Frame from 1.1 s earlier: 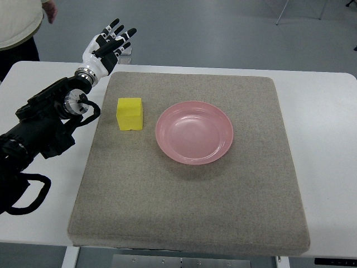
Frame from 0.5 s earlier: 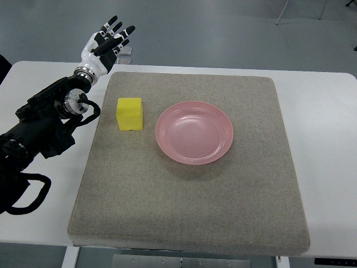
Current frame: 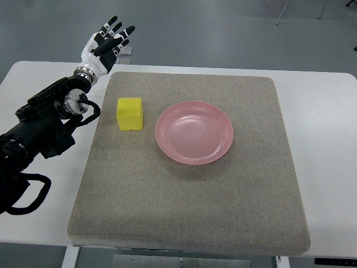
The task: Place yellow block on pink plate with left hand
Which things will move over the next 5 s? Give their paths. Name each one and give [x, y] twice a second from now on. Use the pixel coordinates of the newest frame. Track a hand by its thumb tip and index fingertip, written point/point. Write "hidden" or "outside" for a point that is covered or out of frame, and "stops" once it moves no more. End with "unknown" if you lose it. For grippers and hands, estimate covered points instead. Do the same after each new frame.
yellow block: [129, 114] [129, 114] [129, 114] [129, 114] [129, 114] [129, 114] [129, 114] [129, 114] [129, 114] [130, 107] [131, 96]
white and black robot hand: [134, 27]/[116, 17] [134, 28]/[117, 17] [142, 41]/[130, 22] [150, 57]/[147, 27] [149, 75]/[155, 40] [133, 96]/[149, 63] [118, 116]/[144, 85] [119, 122]/[146, 92] [124, 128]/[150, 98] [127, 118]/[147, 95] [130, 104]/[145, 86]

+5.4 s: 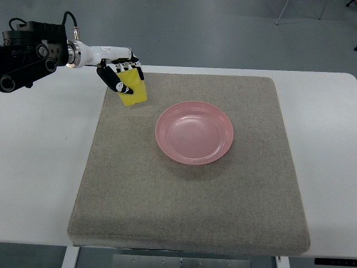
yellow block: [131, 87] [163, 108] [188, 125] [192, 126] [196, 126] stops
white and black robot hand: [133, 93]/[143, 79] [162, 115]/[175, 102] [186, 132]/[202, 119] [185, 135]/[209, 115] [185, 137]/[215, 111] [177, 128]/[210, 96] [156, 103]/[181, 68] [127, 78]/[135, 40] [114, 50]/[100, 16] [110, 36]/[87, 12] [106, 32]/[86, 15]

